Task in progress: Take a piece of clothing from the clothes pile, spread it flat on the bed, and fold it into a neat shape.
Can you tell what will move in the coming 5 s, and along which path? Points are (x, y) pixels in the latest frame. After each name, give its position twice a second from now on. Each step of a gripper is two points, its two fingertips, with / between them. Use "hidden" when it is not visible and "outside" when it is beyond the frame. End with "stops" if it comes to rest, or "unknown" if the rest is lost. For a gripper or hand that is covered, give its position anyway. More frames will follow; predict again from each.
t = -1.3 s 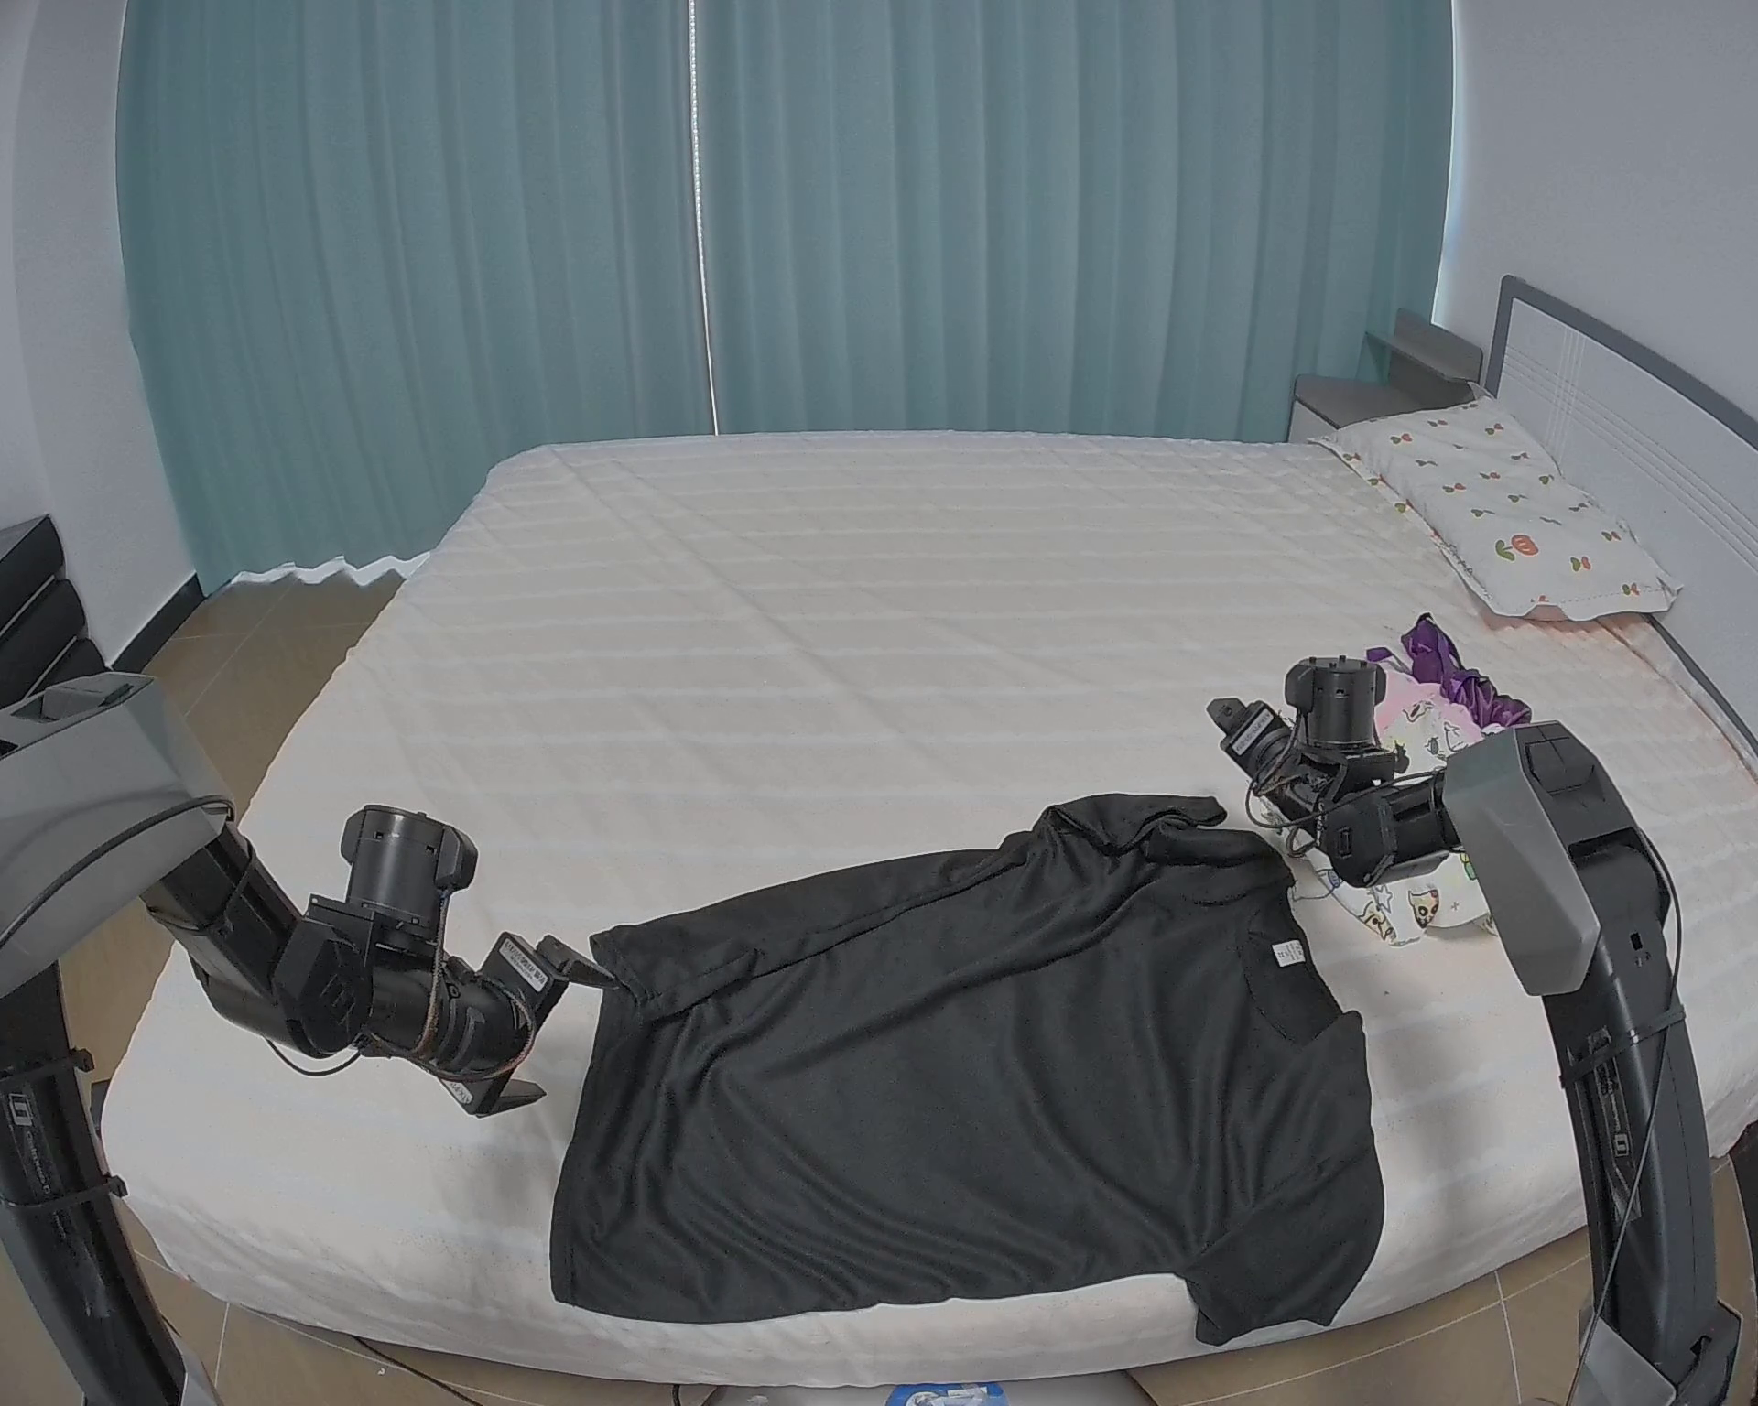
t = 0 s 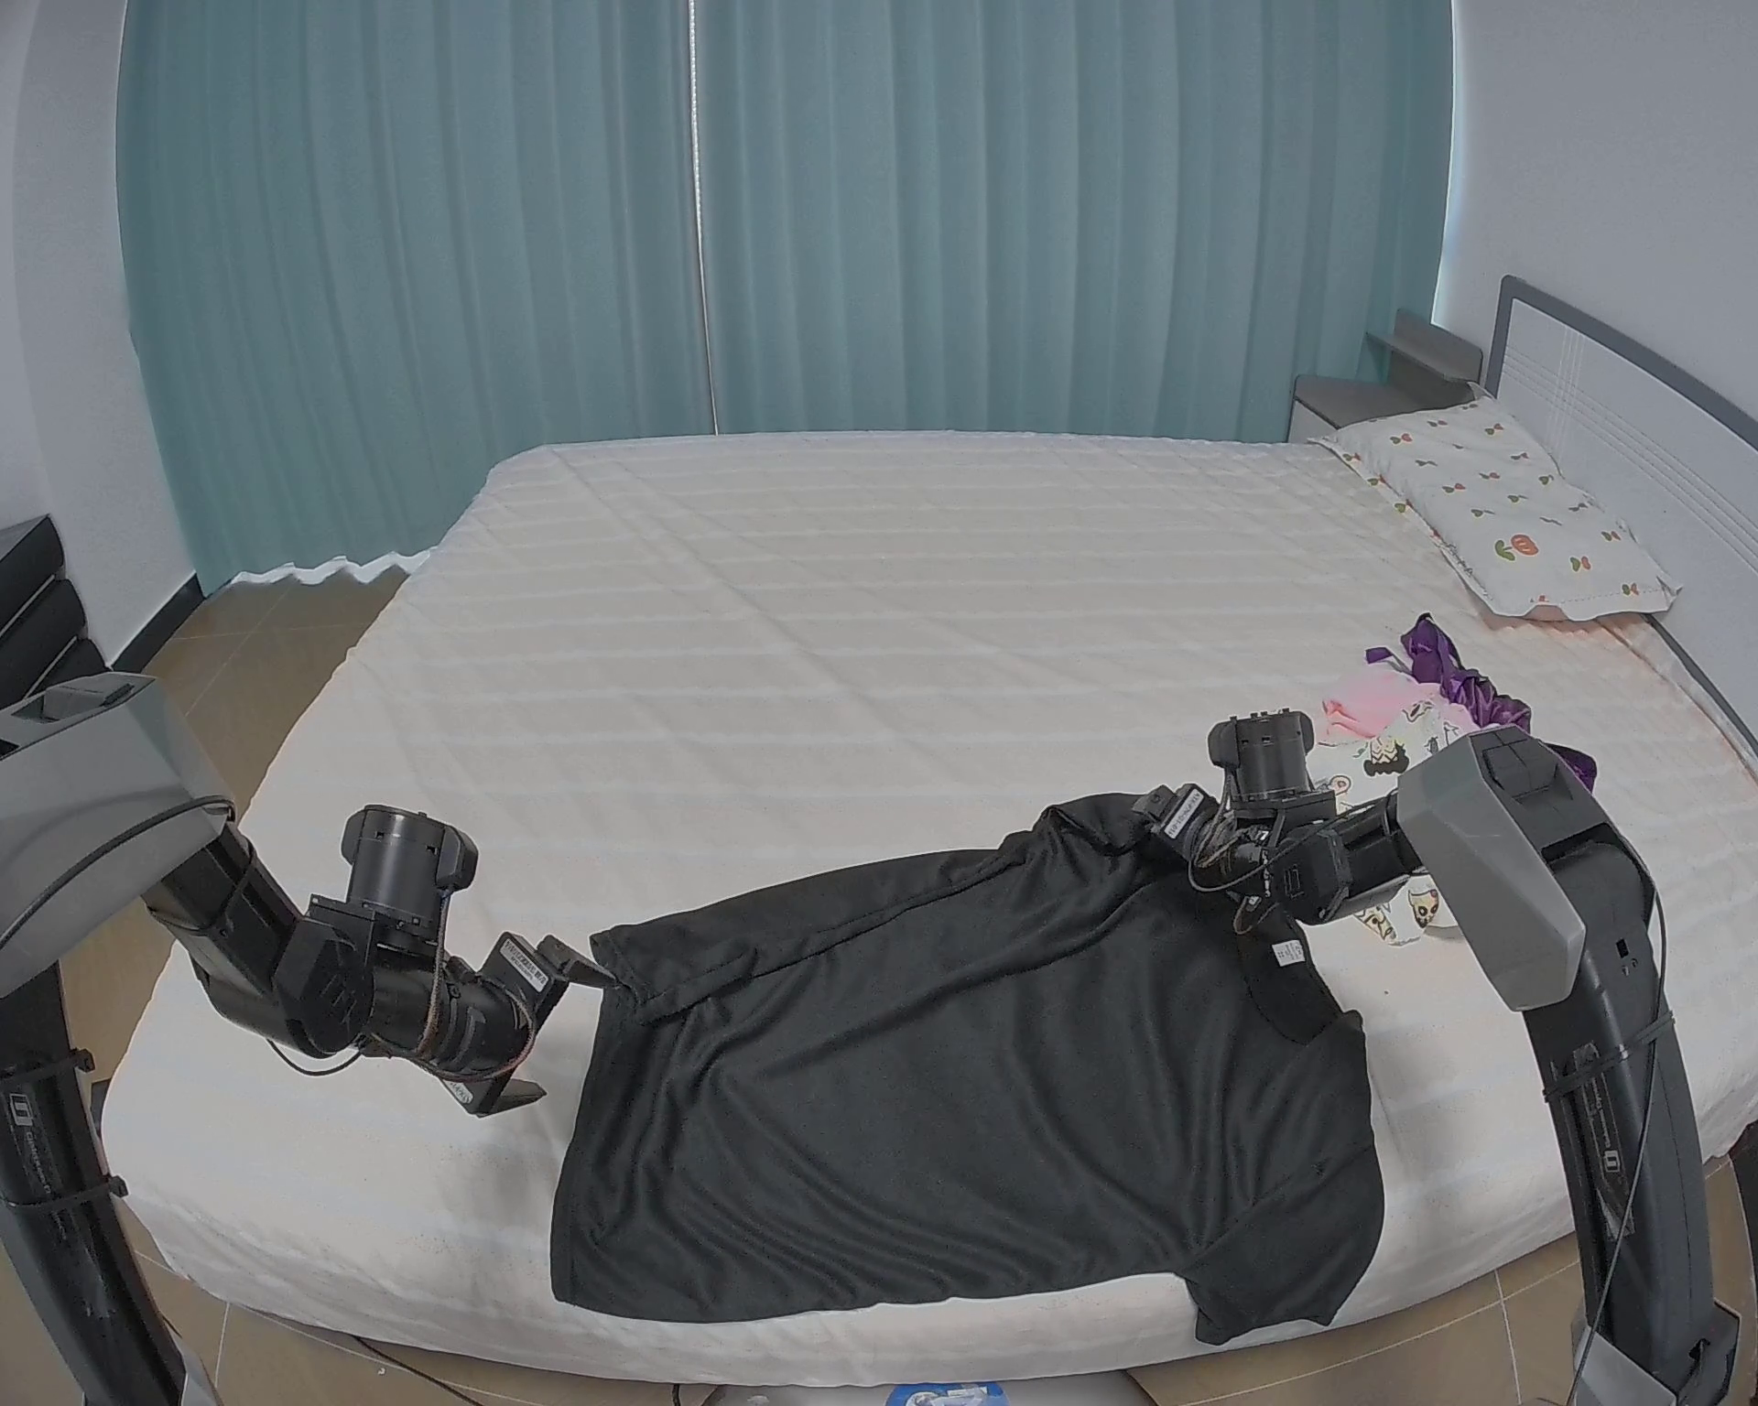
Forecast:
robot's left gripper: (545, 1087)/(613, 983) (545, 1088)/(613, 984) (545, 1088)/(613, 983) (547, 1057)/(613, 951) (626, 943)/(698, 840) (635, 1016)/(724, 936) (648, 1020)/(743, 951) (683, 966)/(688, 962) (628, 927)/(633, 922) (574, 933)/(645, 847) (591, 917)/(661, 818)
robot's right gripper: (1157, 797)/(1228, 860) (1225, 789)/(1229, 793) (1247, 793)/(1262, 812) (1228, 794)/(1291, 870) (1247, 820)/(1300, 913) (1257, 823)/(1308, 919) (1257, 807)/(1307, 904) (1255, 810)/(1304, 906) stops

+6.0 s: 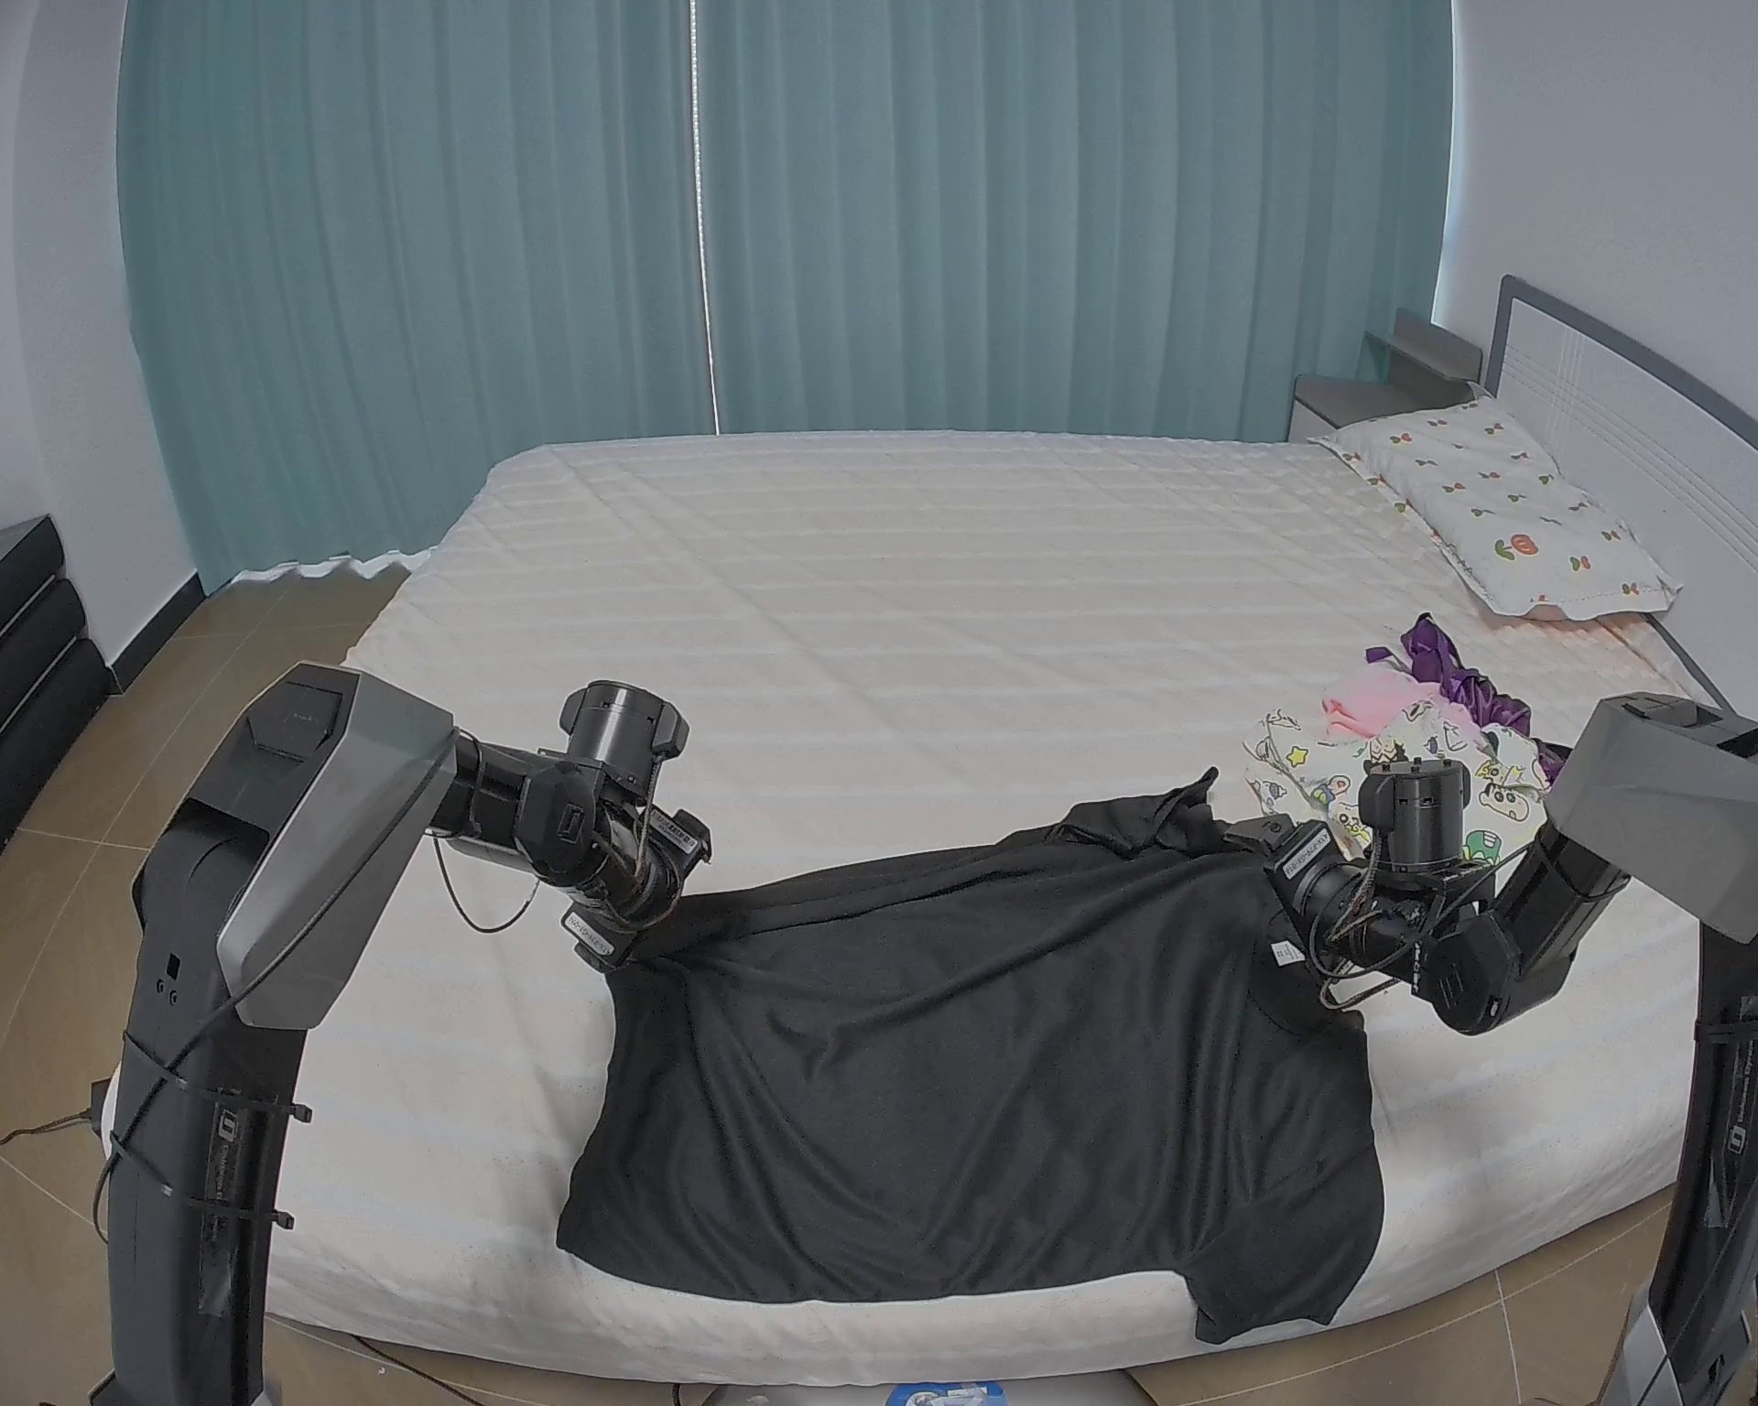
robot's left gripper: (635, 950)/(707, 856) (692, 945)/(760, 843) (715, 945)/(784, 846) (676, 925)/(710, 878) (626, 875)/(629, 870) (584, 938)/(653, 851) (600, 912)/(637, 871) (575, 852)/(579, 847) (572, 799)/(575, 794) (519, 864)/(580, 782) (512, 940)/(573, 847)

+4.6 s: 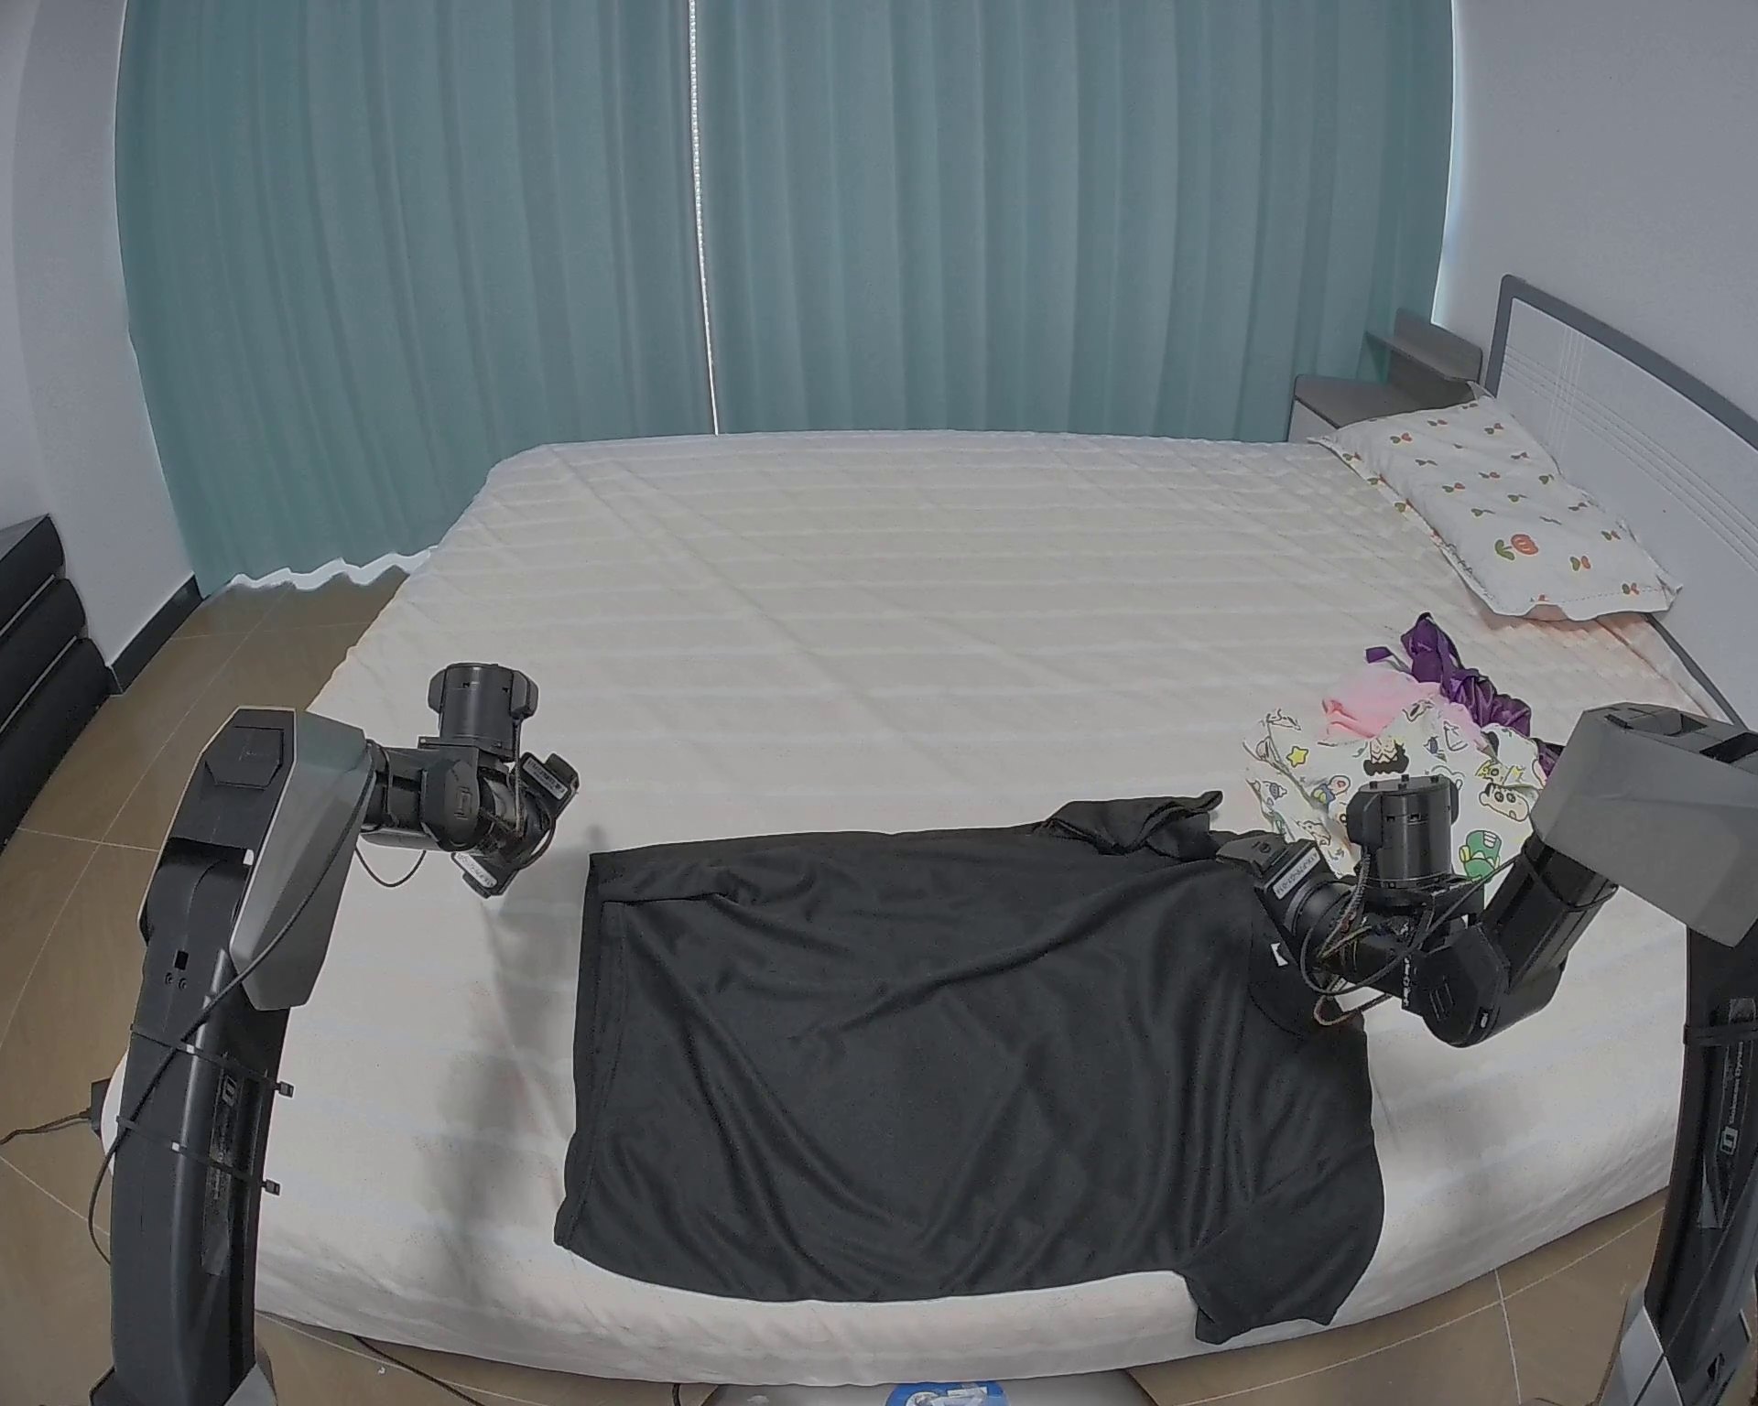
black T-shirt: (972, 1057) (971, 1037) (969, 999) (967, 964) (966, 963) (963, 962) (953, 966) stops
robot's left gripper: (514, 882)/(576, 800) (513, 959)/(574, 863) (531, 1079)/(597, 976) (561, 1111)/(656, 1038) (570, 1117)/(671, 1055) (594, 1112)/(600, 1108) (537, 1157)/(544, 1153) (531, 1192)/(538, 1188) (504, 1190)/(605, 1130) (494, 1160)/(587, 1090) (494, 1160)/(588, 1090)
robot's right gripper: (1229, 849)/(1284, 940) (1229, 842)/(1291, 926) (1212, 890)/(1287, 963) (1231, 938)/(1303, 1010) (1234, 933)/(1305, 1006) (1239, 936)/(1310, 1009) (1257, 942)/(1328, 1014) (1286, 943)/(1355, 1014) (1293, 992)/(1366, 1050) (1306, 1032)/(1328, 1046) (1330, 1053)/(1334, 1055)

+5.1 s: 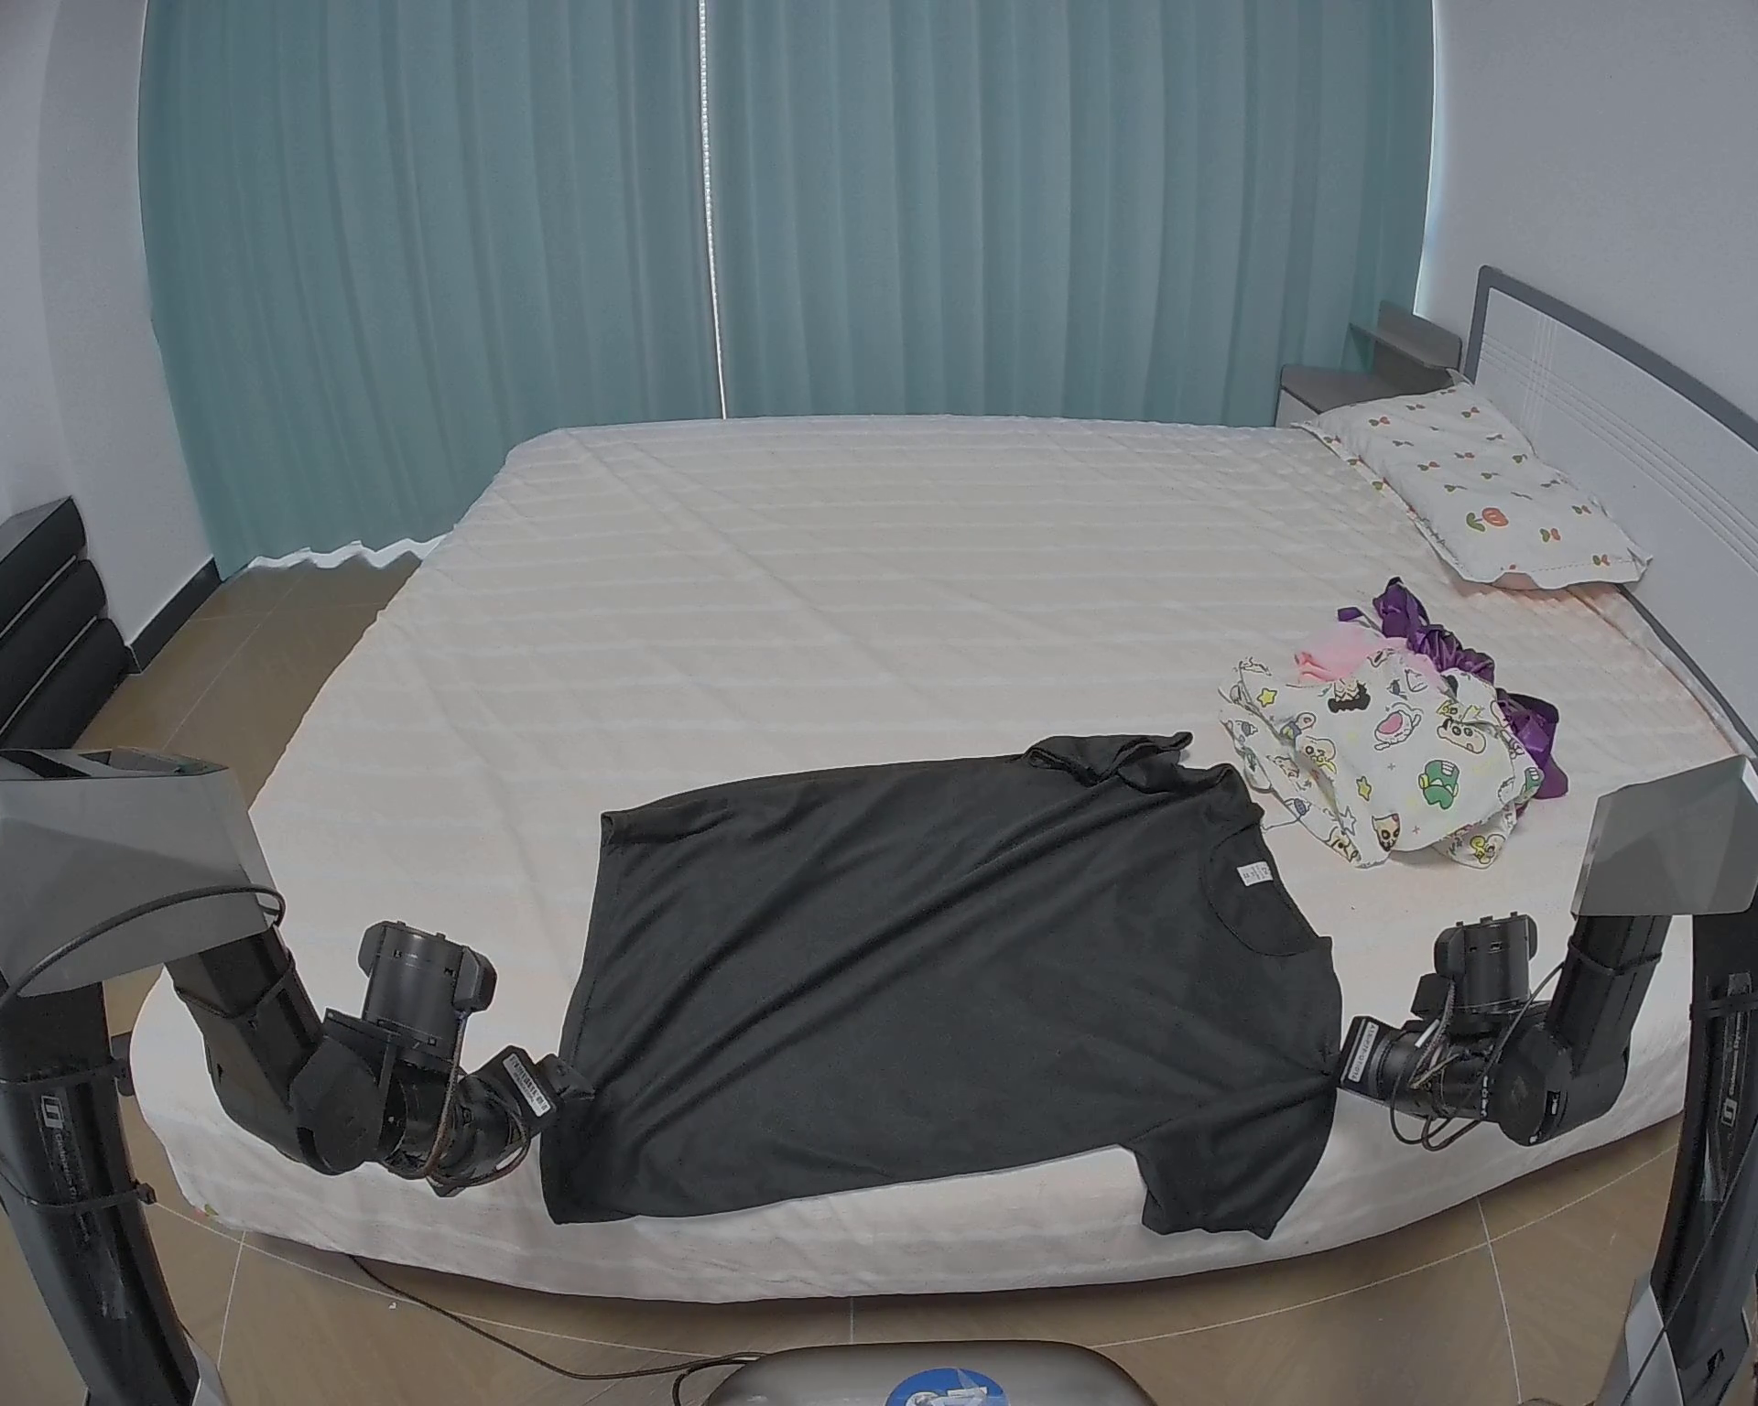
black T-shirt: (948, 975) (953, 975) (957, 1004) (961, 1034) (964, 1062) (966, 1085) stops
robot's left gripper: (494, 1160)/(588, 1090) (495, 1161)/(589, 1092) (494, 1140)/(587, 1068) (491, 1129)/(579, 1053) stops
robot's right gripper: (1340, 1057)/(1345, 1059) (1346, 1060)/(1372, 1069) (1326, 1002)/(1402, 1049) (1328, 964)/(1398, 1022) (1320, 955)/(1388, 1017) (1235, 868)/(1302, 945) (1160, 746)/(1219, 837) (1119, 763)/(1178, 848) (1107, 759)/(1163, 842) (1105, 706)/(1152, 788) (1121, 650)/(1166, 729)

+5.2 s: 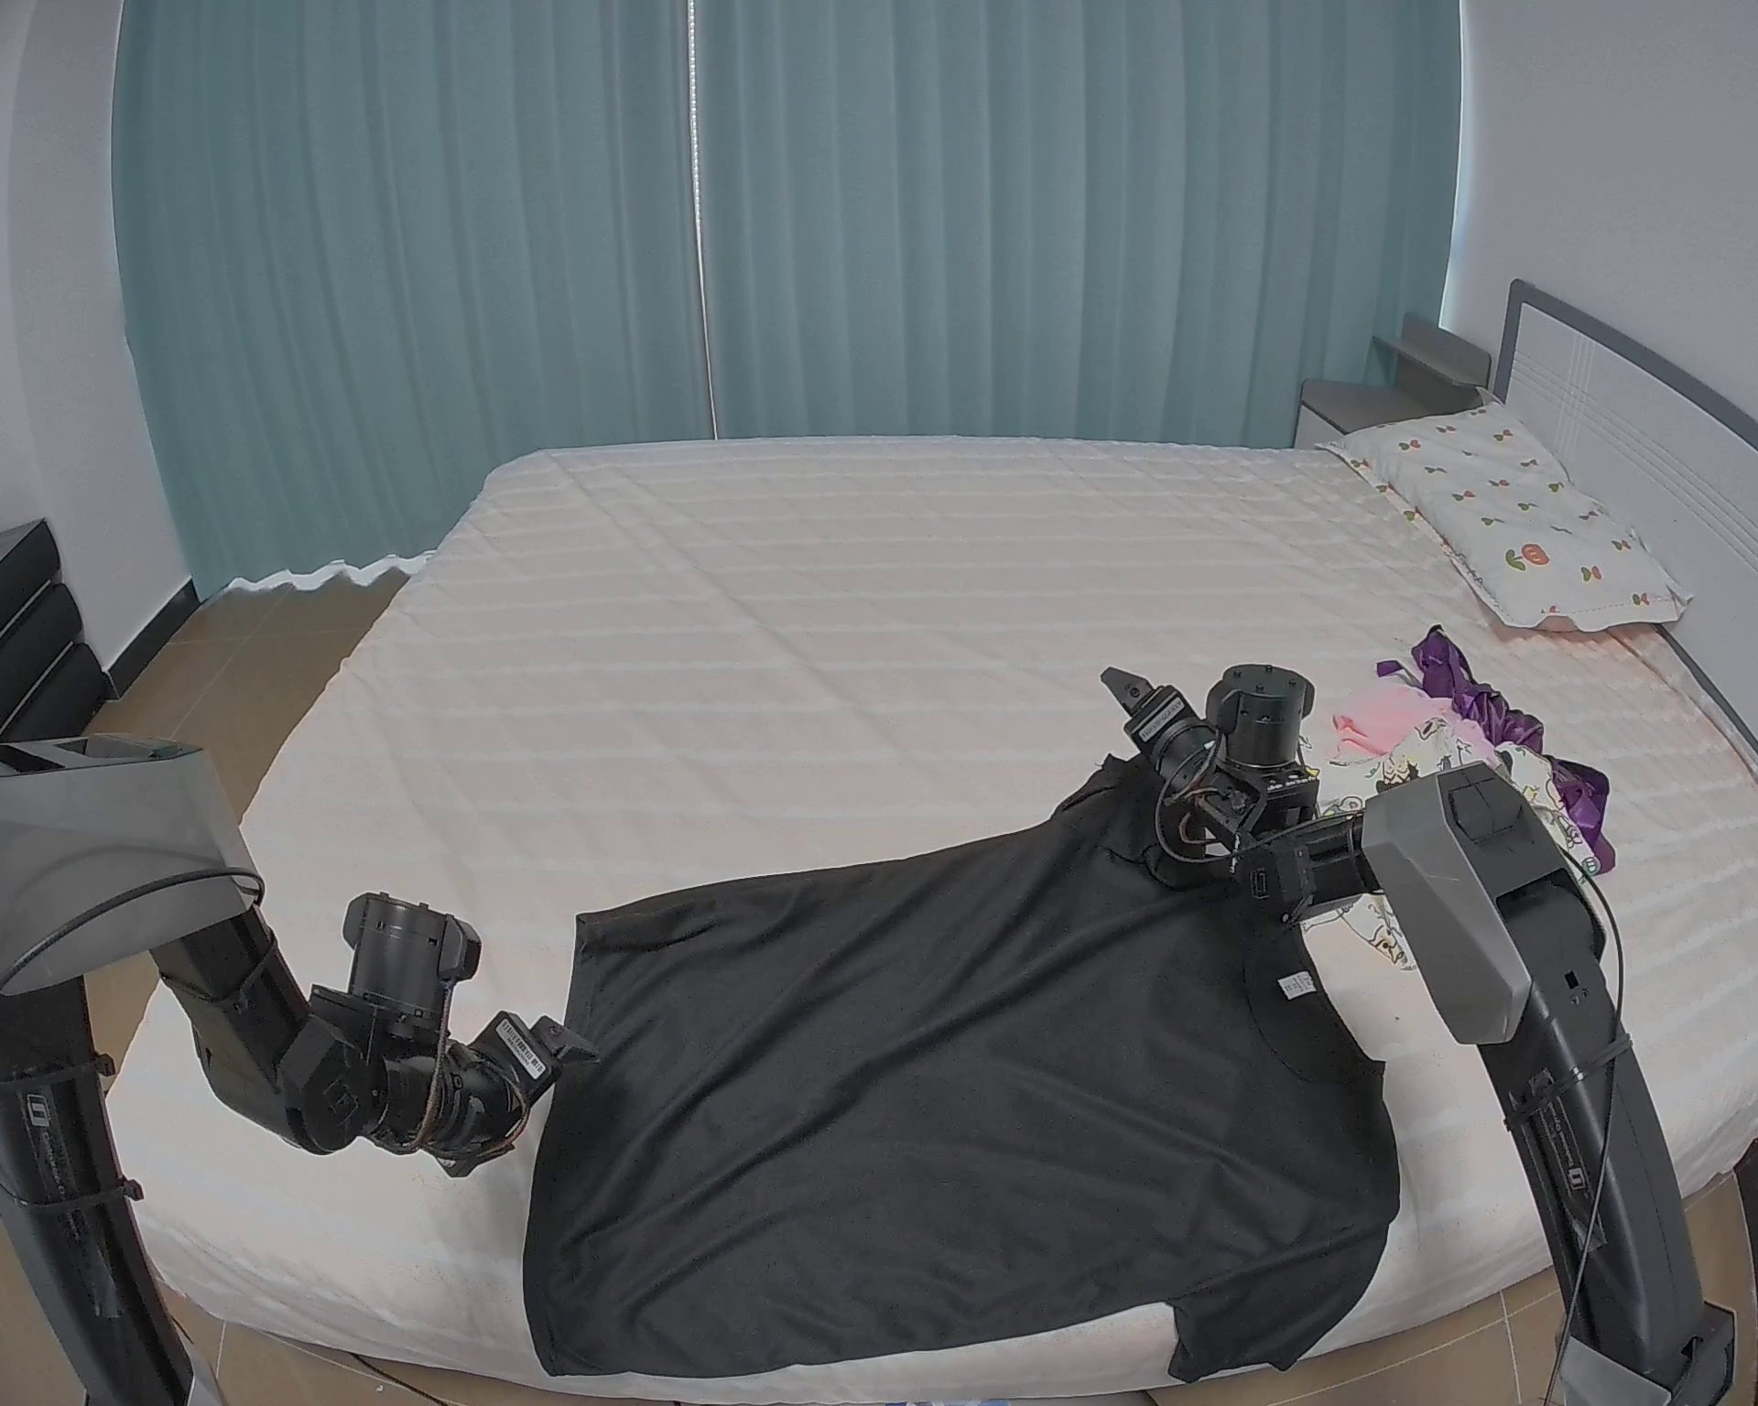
black T-shirt: (972, 1096) (980, 1087) (975, 1098) (975, 1096) (975, 1096) (975, 1096) (975, 1096) (975, 1096) (975, 1086) (975, 1038) (975, 969)
robot's left gripper: (512, 1140)/(593, 1054) (513, 1140)/(594, 1055) (513, 1140)/(594, 1055) (514, 1140)/(595, 1056) (513, 1141)/(595, 1056) (514, 1141)/(595, 1056) (514, 1141)/(595, 1056) (515, 1142)/(596, 1057) (517, 1128)/(595, 1041) (527, 1179)/(609, 1094) (533, 1135)/(623, 1066)
robot's right gripper: (1117, 668)/(1171, 739) (1125, 623)/(1181, 694) (1121, 716)/(1189, 773) (1169, 703)/(1239, 763) (1182, 774)/(1260, 818) (1211, 793)/(1215, 796) (1235, 760)/(1239, 763) (1204, 717)/(1276, 764) (1233, 761)/(1310, 812) (1272, 895)/(1332, 976) (1282, 912)/(1337, 996)

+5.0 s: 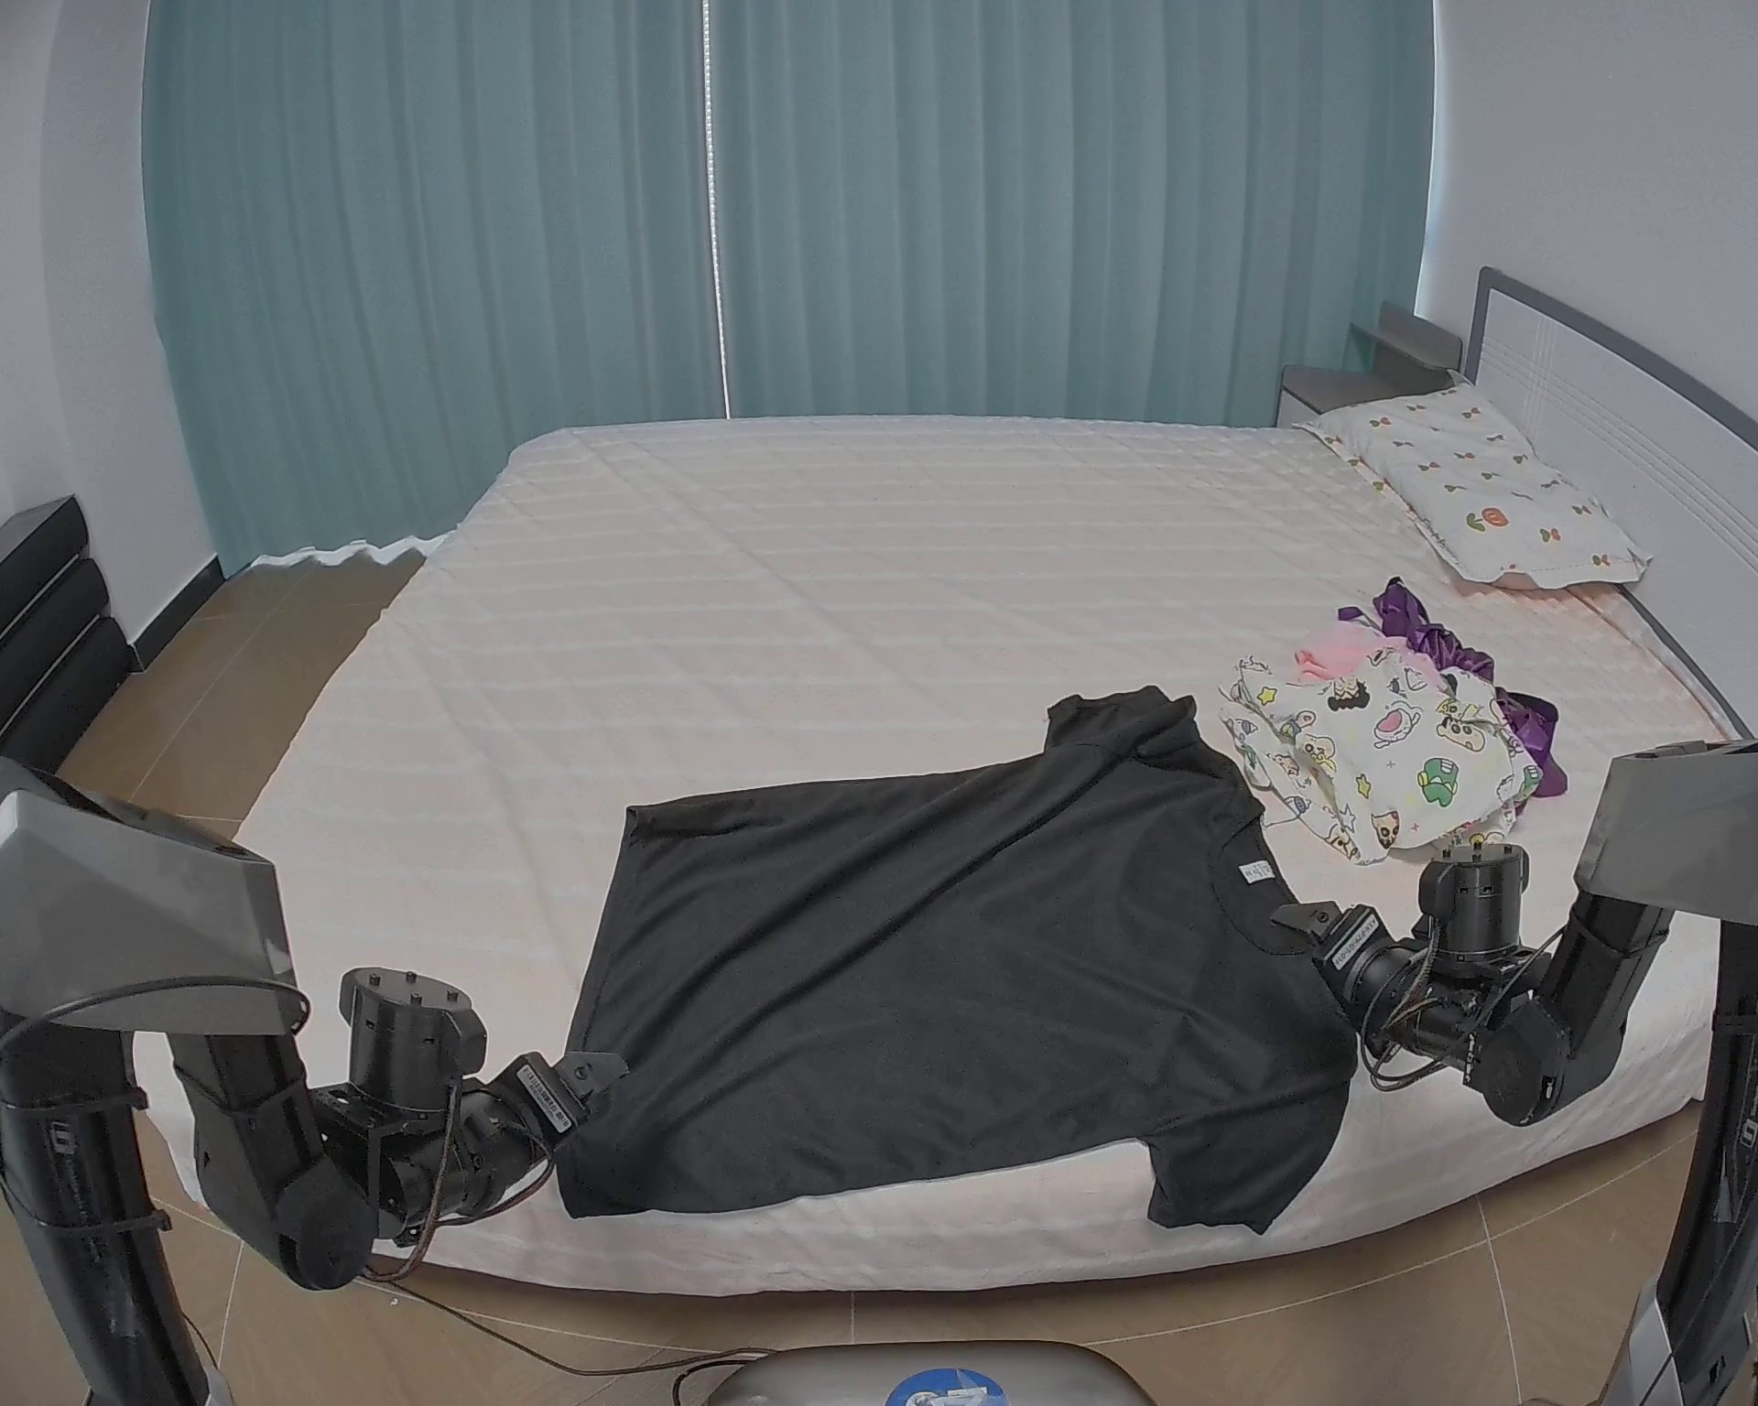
robot's left gripper: (533, 1135)/(623, 1066) (543, 1133)/(641, 1085) (552, 1121)/(651, 1075) (569, 1121)/(652, 1085) (572, 1072)/(578, 1069) (553, 1034)/(573, 1021) (517, 1088)/(603, 1024) (513, 1099)/(598, 1046) (543, 1109)/(639, 1071) (558, 1108)/(563, 1106) (518, 1116)/(524, 1113)
robot's right gripper: (1282, 912)/(1337, 996) (1278, 921)/(1333, 1005) (1273, 923)/(1329, 1007) (1274, 922)/(1329, 1005) (1272, 924)/(1328, 1008) (1272, 929)/(1327, 1012) (1271, 936)/(1326, 1019) stops

